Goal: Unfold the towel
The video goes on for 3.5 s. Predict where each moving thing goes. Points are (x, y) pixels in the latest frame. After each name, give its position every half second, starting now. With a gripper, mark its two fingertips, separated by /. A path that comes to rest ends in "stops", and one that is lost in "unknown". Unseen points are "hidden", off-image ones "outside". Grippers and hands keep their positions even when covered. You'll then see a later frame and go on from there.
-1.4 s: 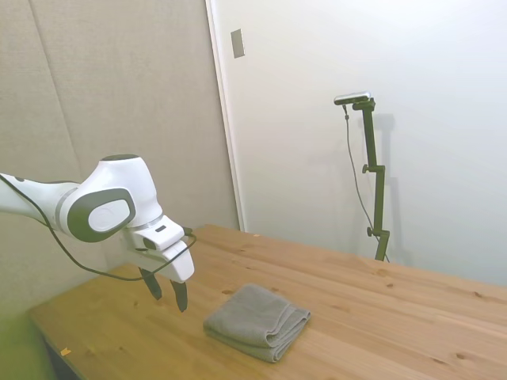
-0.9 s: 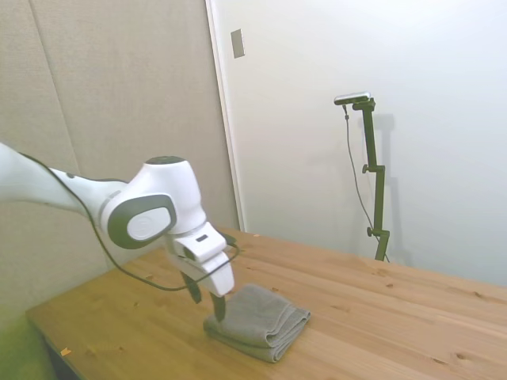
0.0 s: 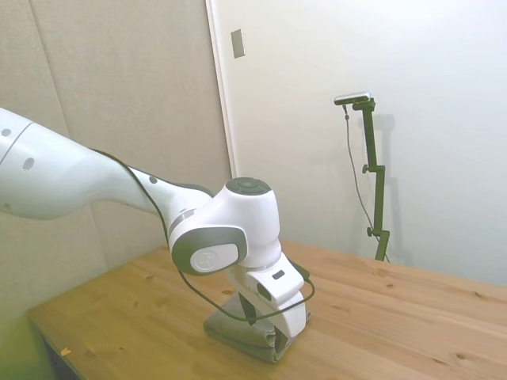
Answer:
gray towel: (257, 322) (256, 322) (251, 325) (251, 325) (250, 320) (244, 310) (243, 302) (237, 304)
gripper: (279, 348)/(254, 323) (272, 347)/(247, 323) (257, 341)/(239, 323) (249, 338)/(243, 333) (244, 290)/(244, 290) (220, 254)/(220, 254) (213, 240)/(213, 240) (198, 248)/(198, 248)

